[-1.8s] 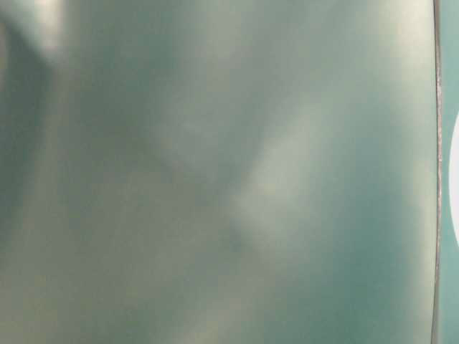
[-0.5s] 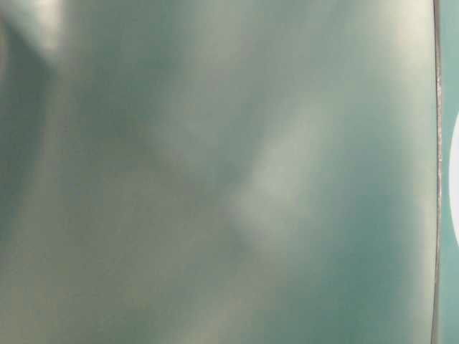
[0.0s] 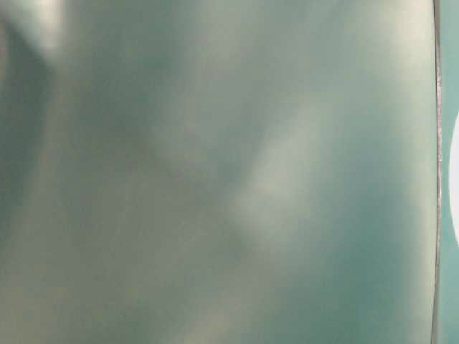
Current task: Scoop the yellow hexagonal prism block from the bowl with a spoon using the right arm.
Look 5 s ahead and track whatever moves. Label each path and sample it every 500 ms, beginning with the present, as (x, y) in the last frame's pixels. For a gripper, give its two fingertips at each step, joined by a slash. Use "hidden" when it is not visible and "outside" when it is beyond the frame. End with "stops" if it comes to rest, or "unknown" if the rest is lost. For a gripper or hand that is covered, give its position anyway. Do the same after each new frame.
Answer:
red plastic spoon: hidden hidden hidden hidden hidden hidden hidden hidden hidden (394, 19) (423, 34)
robot's right gripper: outside/(387, 0) outside outside outside outside outside outside outside outside outside outside

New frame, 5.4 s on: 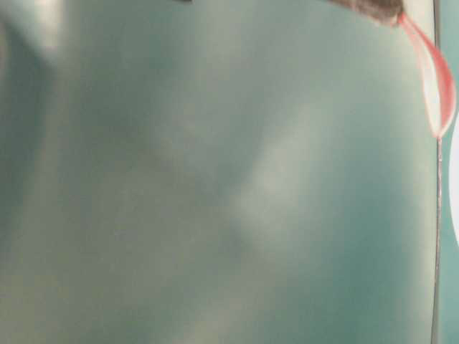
red plastic spoon: (427, 56) (431, 71) (448, 91) (440, 70) hidden hidden hidden (452, 172) (445, 180) (396, 190) (307, 179)
robot's right gripper: (385, 16)/(385, 30) (413, 64)/(411, 68) (438, 85)/(435, 87) outside/(458, 80) outside outside (458, 173)/(451, 163) (442, 185)/(436, 174) (425, 193)/(420, 182) (386, 193)/(385, 183) (252, 163)/(265, 157)

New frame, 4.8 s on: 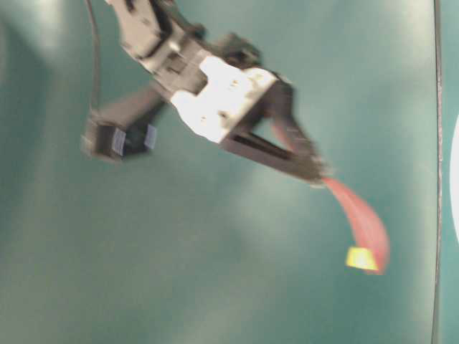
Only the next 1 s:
red plastic spoon: (343, 197) (246, 147) (255, 140)
yellow hexagonal prism block: (362, 259) (246, 187) (257, 178)
robot's right gripper: (302, 185)/(310, 176) (208, 112)/(225, 112) (216, 103)/(233, 103)

